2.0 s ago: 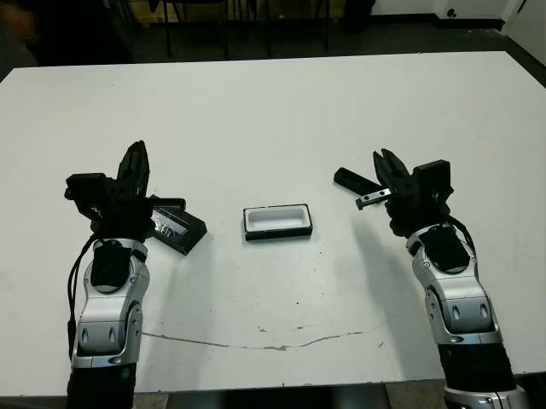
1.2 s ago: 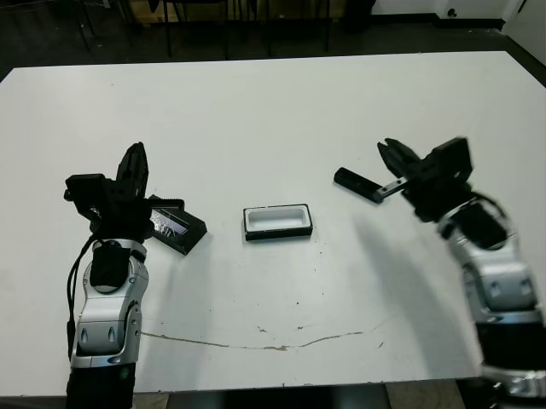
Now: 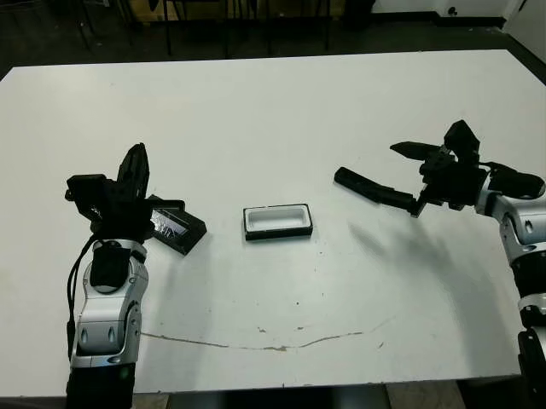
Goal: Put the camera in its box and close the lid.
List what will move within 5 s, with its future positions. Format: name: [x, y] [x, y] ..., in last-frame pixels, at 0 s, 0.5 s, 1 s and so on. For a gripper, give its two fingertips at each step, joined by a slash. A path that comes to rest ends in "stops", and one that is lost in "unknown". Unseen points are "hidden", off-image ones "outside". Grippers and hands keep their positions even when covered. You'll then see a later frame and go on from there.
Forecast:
small black camera: [360, 185] [360, 185] [360, 185] [360, 185] [357, 186] [356, 188] [343, 169] [307, 159] [285, 190] [282, 198] [280, 205]
right gripper: [365, 188]/[390, 147] [360, 195]/[387, 156] [354, 201]/[384, 164] [351, 203]/[380, 169] [350, 203]/[370, 178] [355, 201]/[366, 183] [348, 182]/[356, 163] [317, 171]/[320, 150] [298, 199]/[295, 179] [295, 206]/[292, 186] [293, 212]/[289, 193]

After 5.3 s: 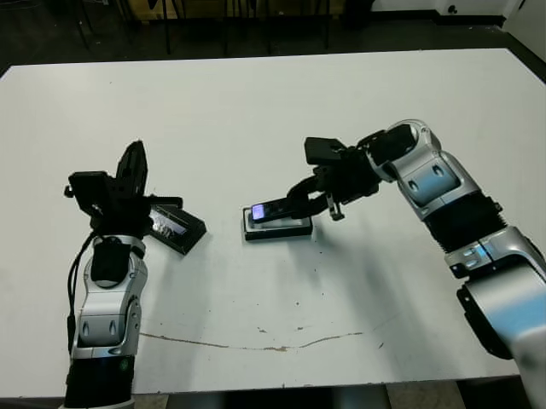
small black camera: [278, 210] [278, 212] [278, 208] [280, 197] [285, 200] [286, 204] [286, 206] [286, 212] [283, 216] [279, 217] [275, 218]
right gripper: [291, 216]/[287, 198] [291, 219]/[286, 199] [292, 215]/[287, 195] [293, 206]/[290, 186] [298, 209]/[294, 189] [299, 214]/[295, 193] [299, 216]/[294, 195] [299, 221]/[294, 200] [297, 224]/[291, 203] [293, 224]/[288, 204] [290, 225]/[284, 205]

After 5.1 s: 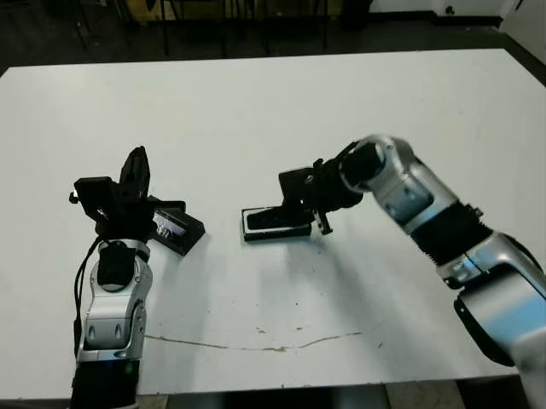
black box lid: [169, 224] [169, 224] [169, 224] [169, 224] [169, 224] [169, 224] [173, 224] [183, 223] [192, 223] [201, 224] [208, 227]
left gripper: [137, 147]/[143, 146] [135, 149]/[141, 147] [133, 150]/[139, 149] [106, 175]/[112, 175] [89, 222]/[96, 226] [115, 231]/[121, 235] [136, 230]/[141, 235] [149, 216]/[154, 220] [161, 201]/[166, 206] [176, 194]/[181, 199] [193, 191]/[197, 196]
right gripper: [289, 225]/[283, 205] [303, 199]/[316, 165] [316, 174]/[349, 125] [346, 168]/[377, 132] [376, 164]/[390, 154] [386, 156]/[396, 148] [393, 151]/[401, 145] [394, 152]/[402, 146] [395, 152]/[404, 146] [396, 154]/[405, 148] [396, 156]/[405, 151]

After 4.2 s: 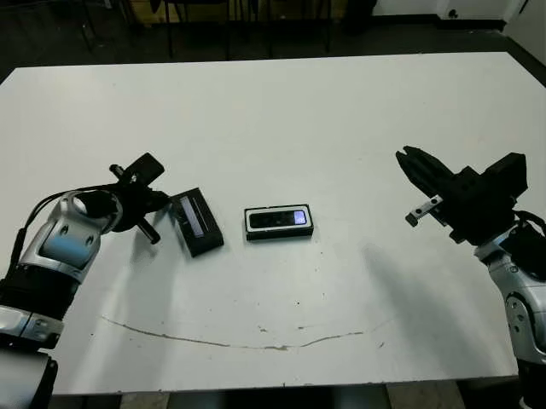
black box lid: [196, 222] [204, 225] [211, 228] [217, 230] stops
left gripper: [166, 195]/[171, 200] [183, 193]/[187, 198] [199, 190]/[204, 195] [212, 188]/[218, 194] [212, 189]/[218, 194] [178, 177]/[183, 179] [155, 176]/[164, 175] [175, 207]/[202, 209] [182, 221]/[231, 227] [186, 224]/[244, 230] [185, 231]/[243, 237]
right gripper: [396, 153]/[404, 147] [396, 155]/[405, 149] [396, 157]/[405, 152] [397, 160]/[405, 155] [397, 165]/[405, 159] [397, 166]/[405, 161] [396, 169]/[404, 164] [390, 177]/[397, 171] [385, 179]/[393, 174] stops

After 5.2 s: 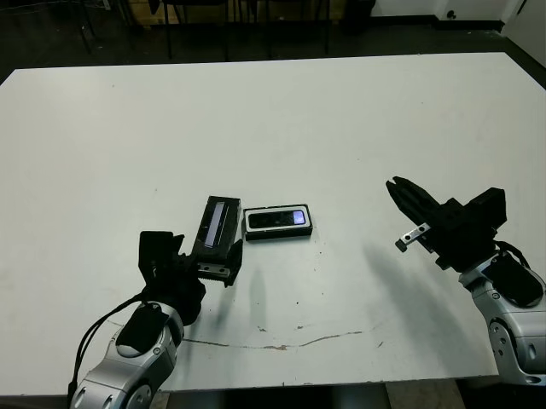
black box lid: [217, 230] [217, 230] [217, 230] [217, 230] [217, 230] [220, 223] [222, 194] [225, 164] [241, 170] [261, 191] [269, 207]
left gripper: [184, 235]/[242, 239] [186, 239]/[242, 244] [185, 241]/[239, 246] [183, 241]/[238, 246] [191, 237]/[236, 242] [196, 231]/[235, 238] [198, 195]/[229, 212] [200, 159]/[224, 186] [215, 161]/[232, 190] [233, 180]/[245, 209] [242, 196]/[252, 225]

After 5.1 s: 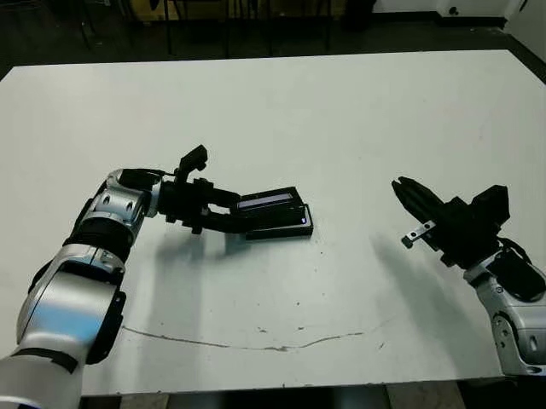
black box lid: [270, 209] [269, 211] [268, 213] [270, 214] [281, 215] [286, 218] [288, 220] [281, 220] stops
left gripper: [243, 198]/[253, 227] [244, 201]/[253, 232] [244, 205]/[253, 236] [245, 206]/[254, 239] [257, 205]/[265, 239] [263, 204]/[270, 239] [264, 204]/[269, 240] [260, 204]/[263, 242] [239, 205]/[238, 252] [175, 200]/[192, 247] [201, 156]/[227, 168]
right gripper: [392, 182]/[399, 177] [394, 183]/[401, 178] [395, 184]/[403, 179] [396, 182]/[403, 177] [395, 183]/[402, 178] [395, 182]/[403, 177] [395, 184]/[403, 179] [393, 184]/[401, 179] [392, 183]/[400, 179] [388, 184]/[396, 179] [381, 188]/[388, 184]

